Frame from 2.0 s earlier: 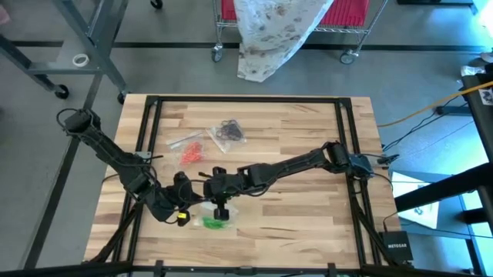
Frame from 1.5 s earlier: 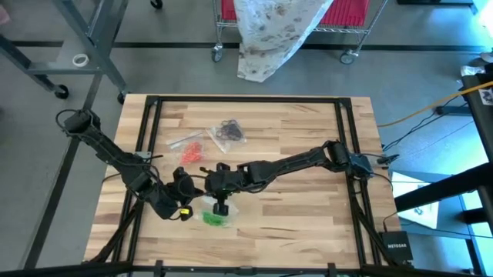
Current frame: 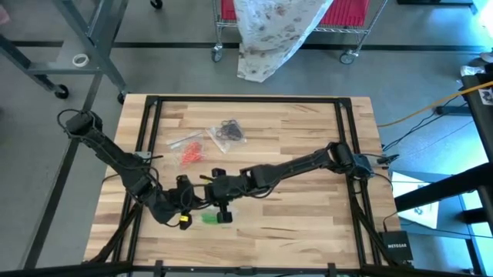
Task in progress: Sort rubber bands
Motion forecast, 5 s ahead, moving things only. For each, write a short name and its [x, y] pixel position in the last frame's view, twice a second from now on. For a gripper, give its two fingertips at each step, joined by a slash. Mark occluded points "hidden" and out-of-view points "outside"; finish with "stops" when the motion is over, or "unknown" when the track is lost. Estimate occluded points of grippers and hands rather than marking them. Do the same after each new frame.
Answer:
clear bag of green rubber bands: [214, 213] [223, 220] [219, 217] [216, 215] [216, 215] [216, 215] [216, 214] [216, 213] [216, 212] [216, 214] [216, 223]
robot's left gripper: [206, 203]/[206, 203] [206, 198]/[206, 198] [207, 195]/[208, 200] [207, 196]/[209, 200] [207, 195]/[208, 200] [207, 195]/[208, 199] [207, 194]/[209, 199] [207, 194]/[208, 199] stops
robot's right gripper: [206, 203]/[206, 203] [215, 205]/[215, 204] [212, 200]/[212, 199] [210, 198]/[210, 197] [210, 199]/[210, 197] [210, 199]/[210, 197] [210, 199]/[210, 197] [218, 195]/[218, 187] [220, 194]/[220, 187] [230, 205]/[231, 199] [229, 215]/[229, 211]

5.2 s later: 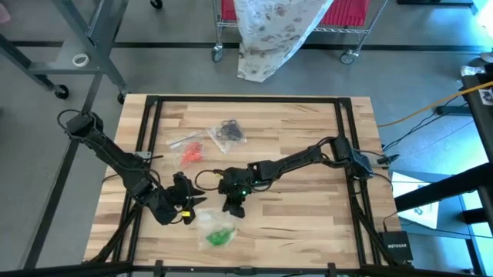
clear bag of green rubber bands: [216, 229] [209, 189] [207, 190] [206, 190] [206, 190] [206, 190] [206, 189] [206, 185] [209, 182] stops
robot's left gripper: [205, 193]/[207, 198] [204, 200]/[206, 205] [206, 200]/[208, 205] [202, 205]/[203, 209] [202, 204]/[203, 209] [202, 204]/[203, 209] [202, 205]/[203, 209] [202, 206]/[204, 210] [203, 213]/[204, 218] [214, 199]/[215, 204] [214, 205]/[214, 210]
robot's right gripper: [224, 211]/[224, 211] [218, 178]/[218, 178] [216, 179]/[217, 178] [222, 191]/[221, 186] [221, 192]/[220, 188] [225, 188]/[224, 183] [225, 185]/[225, 180] [223, 184]/[222, 179] [230, 178]/[229, 174] [226, 181]/[226, 176] [235, 177]/[234, 173]

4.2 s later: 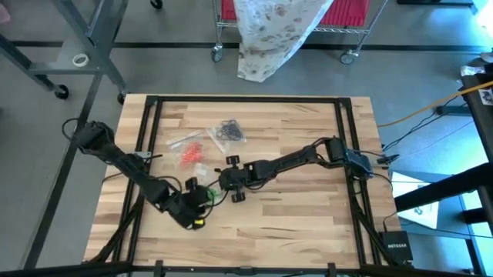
clear bag of green rubber bands: [209, 184] [211, 183] [213, 182] [214, 182] [218, 189] [222, 197] stops
robot's left gripper: [212, 202]/[213, 207] [215, 205]/[216, 209] [213, 205]/[214, 210] [206, 190]/[208, 195] [203, 193]/[205, 197] [204, 190]/[206, 195] [213, 183]/[215, 188] [209, 195]/[211, 199] [214, 214]/[215, 218] [204, 189]/[206, 194] [201, 188]/[204, 190]
robot's right gripper: [227, 181]/[226, 176] [228, 181]/[227, 176] [236, 177]/[235, 173] [224, 183]/[225, 178] [225, 195]/[226, 190] [226, 206]/[226, 201] [232, 204]/[231, 199] [237, 200]/[237, 195] [235, 188]/[235, 183] [231, 189]/[231, 184] [227, 187]/[227, 182]

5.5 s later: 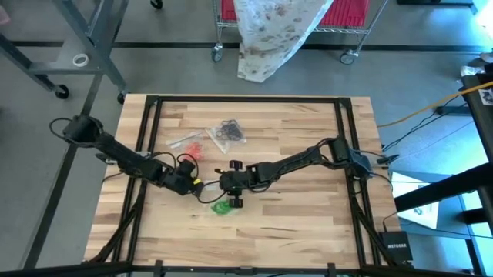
robot's left gripper: [200, 182]/[203, 184] [204, 185]/[206, 187] [208, 188]/[210, 191] [207, 194]/[207, 194] [206, 193]/[206, 193] [210, 193]/[210, 193] stops
robot's right gripper: [225, 188]/[225, 184] [223, 191]/[224, 186] [223, 191]/[223, 186] [222, 189]/[222, 185] [215, 185]/[215, 180] [212, 192]/[211, 183] [212, 191]/[212, 186] [213, 191]/[212, 187] [215, 189]/[215, 188] [229, 190]/[229, 189] [244, 189]/[243, 189]

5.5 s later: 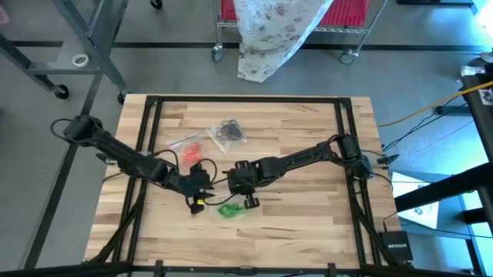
clear bag of green rubber bands: [228, 202] [230, 201] [232, 200] [233, 199] [234, 199] [233, 199] [230, 197] [226, 192] [223, 187] [228, 184] [235, 183]
robot's left gripper: [214, 189]/[215, 195] [219, 189]/[220, 196] [215, 191]/[215, 191] [218, 191]/[219, 193] [218, 190]/[219, 197] [214, 185]/[216, 192] [217, 184]/[219, 191] [221, 183]/[221, 184] [216, 173]/[216, 173] [217, 175]/[218, 179] [212, 190]/[213, 196]
robot's right gripper: [239, 190]/[239, 189] [238, 190]/[238, 189] [243, 189]/[243, 188] [245, 189]/[245, 188] [244, 186]/[244, 185] [242, 185]/[241, 184] [238, 185]/[238, 185] [235, 185]/[235, 185] [241, 187]/[241, 186] [248, 185]/[248, 185] [251, 174]/[252, 166]

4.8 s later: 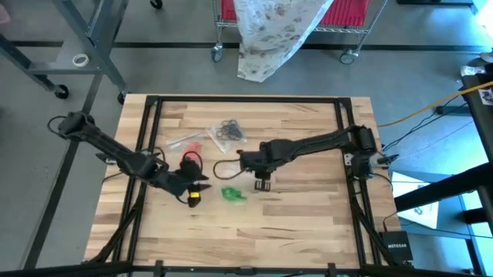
robot's left gripper: [208, 178]/[210, 184] [211, 192]/[212, 199] [200, 165]/[200, 165] [185, 151]/[185, 151] [184, 152]/[184, 153] [183, 155]/[183, 155] [183, 155]/[183, 155] [190, 162]/[190, 163] stops
robot's right gripper: [260, 175]/[260, 170] [234, 192]/[234, 183] [246, 166]/[246, 162] [275, 150]/[275, 150] [289, 154]/[289, 153] [304, 147]/[304, 147] [304, 153]/[304, 153] [304, 154]/[304, 154] [304, 159]/[304, 159] stops

